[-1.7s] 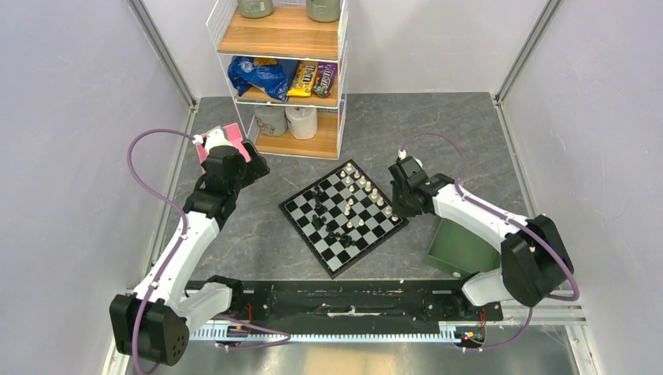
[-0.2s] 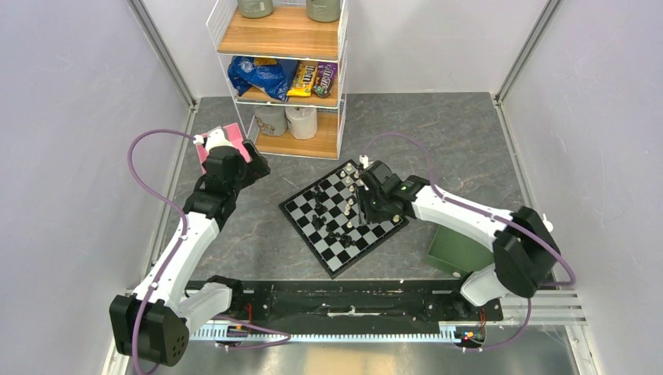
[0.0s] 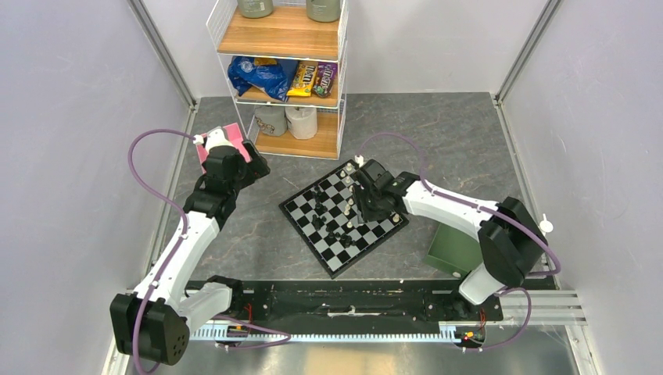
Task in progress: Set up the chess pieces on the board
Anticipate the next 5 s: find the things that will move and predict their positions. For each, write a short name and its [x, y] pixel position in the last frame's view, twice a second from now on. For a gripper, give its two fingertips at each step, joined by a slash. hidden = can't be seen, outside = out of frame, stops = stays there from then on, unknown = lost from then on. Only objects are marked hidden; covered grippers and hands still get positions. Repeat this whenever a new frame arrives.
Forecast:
robot's right gripper: [359, 221]/[369, 219] [354, 212]/[362, 210] [348, 197]/[355, 196] [349, 202]/[354, 201] [351, 200]/[353, 200] [358, 194]/[359, 194] [357, 194]/[363, 193] [345, 194]/[353, 192] [345, 200]/[351, 198] stops

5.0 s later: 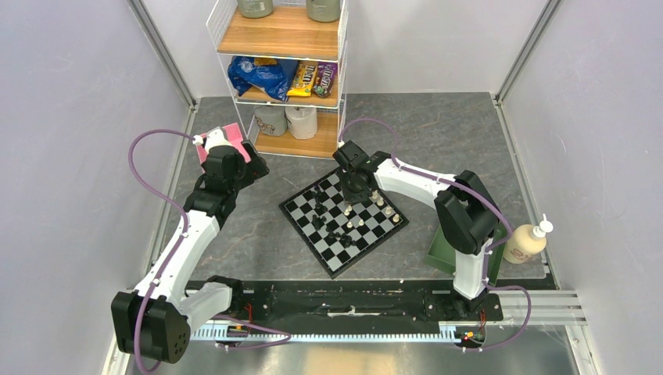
white pawn: [349, 208] [349, 208] [354, 208] [362, 205] [366, 203] hidden hidden hidden hidden [366, 203] [366, 203]
white pawn: [360, 222] [360, 222] [360, 222] [360, 222] [360, 222] [360, 222] [360, 222] [360, 222] [363, 219] [372, 210] [372, 210]
robot's right gripper: [347, 204]/[352, 203] [348, 207]/[353, 206] [355, 207]/[355, 206] [363, 202]/[364, 202] [365, 201]/[367, 200] [361, 197]/[368, 196] [357, 225]/[365, 223] [359, 223]/[365, 222] [363, 217]/[363, 217] [372, 207]/[372, 207] [372, 208]/[373, 207]

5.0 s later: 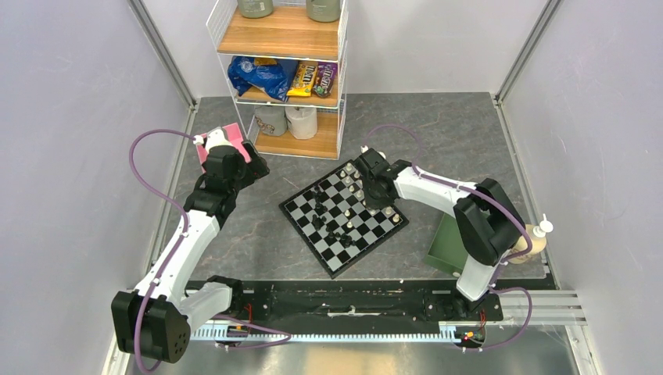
white pawn: [349, 225] [349, 225] [349, 225] [349, 225] [349, 225] [351, 224] hidden [379, 218] stops
robot's right gripper: [372, 208]/[374, 207] [368, 204]/[375, 203] [346, 221]/[356, 219] [347, 220]/[351, 219] [347, 222]/[351, 220] [351, 221]/[351, 221] [375, 218]/[376, 218] [380, 217]/[381, 217] stops

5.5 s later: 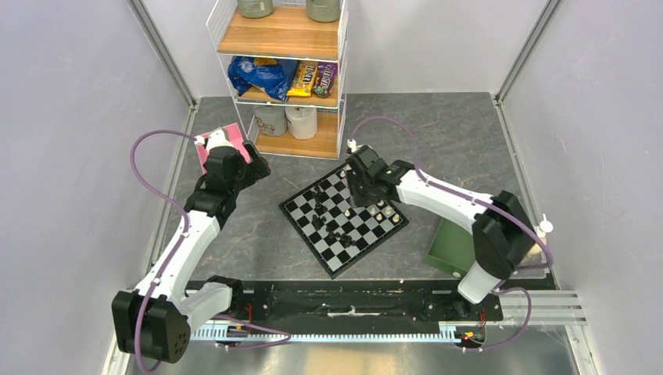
white pawn: [347, 213] [347, 213] [350, 214] hidden hidden hidden [387, 227] stops
robot's left gripper: [240, 174]/[265, 161] [239, 174]/[265, 161] [239, 174]/[264, 161] [238, 174]/[264, 161] [238, 174]/[264, 162] [238, 174]/[264, 162] [239, 175]/[265, 162] [250, 176]/[275, 166] [288, 164]/[312, 162] [302, 183]/[321, 183] [307, 184]/[319, 185]
robot's right gripper: [352, 204]/[360, 202] [344, 211]/[350, 209] [347, 210]/[348, 210] [372, 221]/[373, 221] [387, 220]/[387, 220] [386, 225]/[389, 225] [375, 216]/[384, 215] [348, 203]/[357, 201] [349, 190]/[360, 189] [363, 173]/[374, 172] [364, 171]/[375, 171]

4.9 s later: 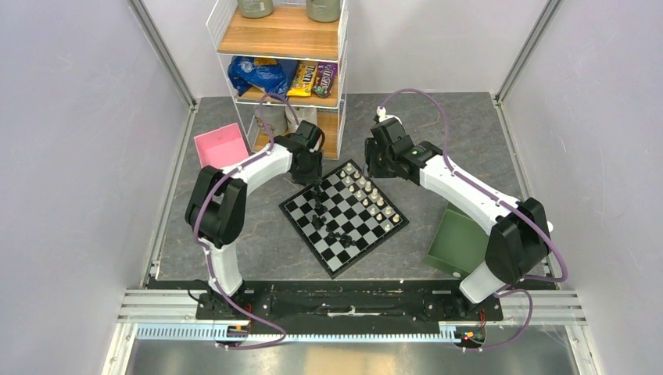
black chess piece: [316, 189] [313, 189] [306, 192] [293, 199] [292, 205] stops
robot's left gripper: [307, 184]/[319, 184] [313, 184]/[314, 184] [302, 188]/[302, 188] [295, 197]/[295, 197] [293, 202]/[293, 202] [285, 203]/[299, 203] [290, 189]/[307, 189] [302, 190]/[317, 190] [307, 193]/[318, 193] [309, 193]/[318, 193] [314, 192]/[314, 192]

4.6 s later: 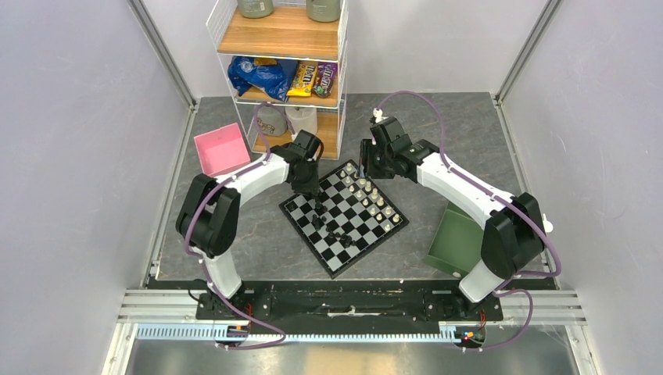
black chess piece: [314, 195] [312, 195] [306, 199] [299, 207] [296, 213] stops
robot's left gripper: [309, 193]/[317, 193] [314, 192]/[314, 192] [310, 194]/[310, 194] [303, 207]/[303, 207] [299, 209]/[299, 209] [295, 212]/[298, 212] [293, 204]/[304, 204] [306, 205]/[318, 206] [312, 201]/[324, 202] stops

